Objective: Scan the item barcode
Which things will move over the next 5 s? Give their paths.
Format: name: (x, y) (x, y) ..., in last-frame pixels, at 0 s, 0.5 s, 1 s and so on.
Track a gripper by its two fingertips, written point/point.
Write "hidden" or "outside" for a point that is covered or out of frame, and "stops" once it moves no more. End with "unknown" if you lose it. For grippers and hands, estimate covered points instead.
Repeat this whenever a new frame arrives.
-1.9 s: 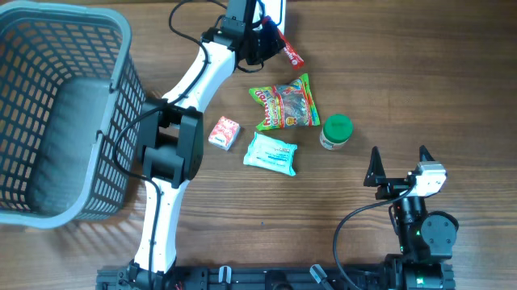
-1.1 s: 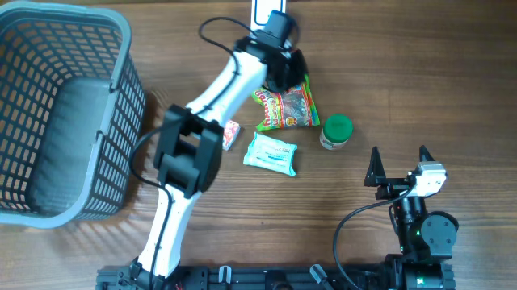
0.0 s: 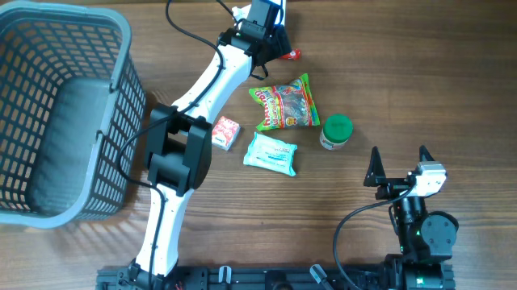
red Nescafe stick sachet: (272, 53) (272, 53) (272, 53) (272, 53) (272, 53) (272, 53) (272, 53) (271, 55) (270, 57) (267, 55) (259, 45)
robot's left gripper: (251, 56)/(284, 42) (206, 3)/outside outside outside outside/(41, 2) outside outside outside outside outside outside/(4, 144)
robot's right gripper: (375, 148)/(419, 147) (385, 146)/(433, 147) (372, 153)/(414, 139) (377, 168)/(436, 147) (360, 113)/(399, 100) (326, 48)/(349, 54) (282, 29)/(310, 21) (267, 59)/(291, 38) (270, 68)/(286, 52) (281, 67)/(282, 67) (270, 60)/(270, 60)

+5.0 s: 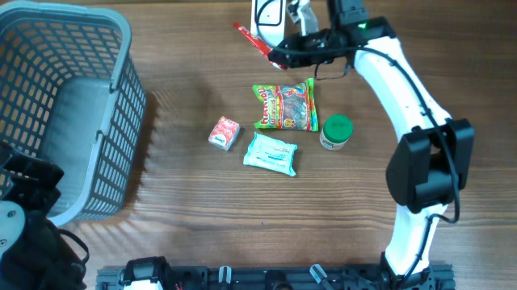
red Nescafe stick sachet: (258, 45) (264, 38) (267, 13) (289, 37) (394, 77) (478, 108) stops
robot's left gripper: outside/(3, 143) outside/(32, 144) outside/(38, 143) outside/(38, 143) outside/(38, 143) outside/(37, 141) outside/(18, 123) outside outside outside outside
robot's right gripper: (270, 58)/(271, 58) (287, 45)/(288, 46) (270, 30)/(271, 30) (292, 56)/(294, 57) (460, 56)/(461, 58) (463, 88)/(488, 116) (511, 51)/outside (465, 148)/(514, 184) (425, 132)/(461, 166) (352, 94)/(385, 123) (319, 111)/(344, 139)

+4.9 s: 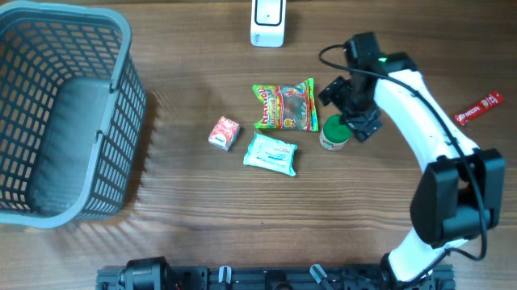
small jar with green lid: (336, 131) (331, 133) (337, 132) (342, 133) (342, 134) (342, 134) (343, 136) (337, 132) (338, 125) (338, 119) (339, 77)
robot's left gripper: outside outside outside (16, 275)/outside (17, 275)/outside (17, 275)/outside (17, 275)/outside (8, 283)/outside (26, 229)/(97, 223) (137, 152)/(185, 164) (157, 164)/(198, 175)
robot's right gripper: (325, 107)/(352, 135) (319, 127)/(342, 155) (325, 133)/(345, 147) (324, 121)/(364, 126) (325, 126)/(355, 150) (325, 126)/(353, 150) (334, 131)/(354, 149) (322, 132)/(344, 145) (317, 114)/(342, 129) (322, 112)/(347, 126) (325, 60)/(350, 72)

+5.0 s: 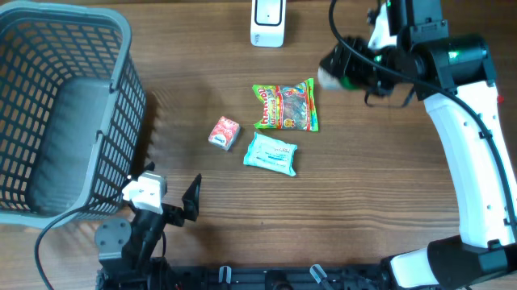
red Nescafe stick sachet: (478, 108) (478, 108) (478, 108) (478, 108) (478, 108) (487, 116) (496, 125) (501, 130) stops
small jar with green lid: (339, 77) hidden (254, 6) hidden hidden hidden hidden (486, 102) stops
green Haribo candy bag: (286, 106) (286, 106) (286, 106) (286, 106) (286, 106) (286, 106) (286, 106) (286, 106) (286, 106) (283, 111) (264, 121)
robot's left gripper: (157, 164)/(198, 175) (165, 182)/(203, 190) stops
robot's right gripper: (325, 60)/(350, 72) (283, 2)/(307, 5) (245, 5)/outside (271, 13)/(294, 6) (418, 46)/(444, 52) (461, 97)/(484, 112) (477, 82)/(506, 109) (317, 59)/(352, 72) (256, 106)/(292, 96) (278, 108)/(286, 106) (255, 100)/(255, 100)

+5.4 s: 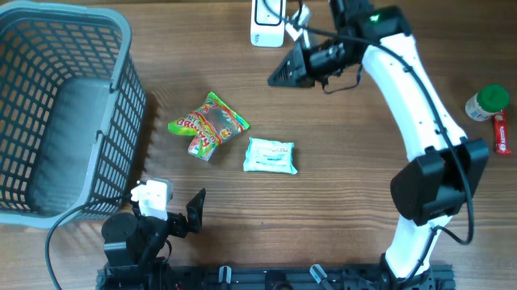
green Haribo candy bag: (210, 123) (210, 123) (209, 123) (227, 116) (246, 108) (250, 102) (246, 89) (236, 61) (225, 33) (234, 13) (236, 22)
robot's right gripper: (270, 86)/(272, 87) (222, 106)/(254, 128) (211, 116)/(232, 146) (223, 126)/(224, 127) (257, 114)/(257, 116) (253, 113)/(254, 114) (247, 92)/(248, 93) (198, 116)/(198, 116) (237, 31)/(238, 31) outside/(251, 0) (245, 13)/(245, 14)

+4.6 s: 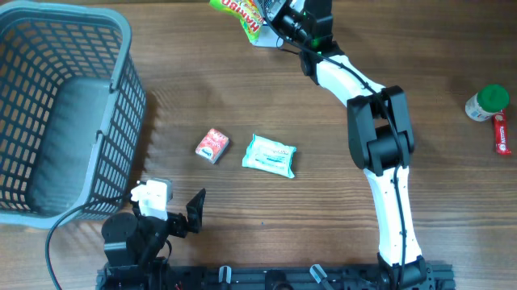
red Nescafe stick sachet: (501, 130) (501, 130) (501, 130) hidden hidden (508, 148) stops
small jar with green lid: (486, 102) (486, 102) (486, 102) (488, 105) hidden (511, 131) stops
green Haribo candy bag: (242, 12) (234, 24) (344, 27) (454, 101) (486, 114) (484, 110) stops
teal wet wipes pack: (269, 156) (269, 156) (269, 156) (269, 156) (269, 156) (269, 156) (270, 158) (270, 159) (267, 152) (302, 141) (337, 146)
robot's right gripper: outside (243, 15)/(244, 15) (362, 13)/(364, 14) (471, 86)/(473, 87) (478, 78)/(514, 101) (332, 71)/(369, 78) (282, 153)/(308, 161) (276, 171)/(277, 171) (269, 160)/(270, 162) (299, 139)/(298, 141) (338, 147)/(338, 150)

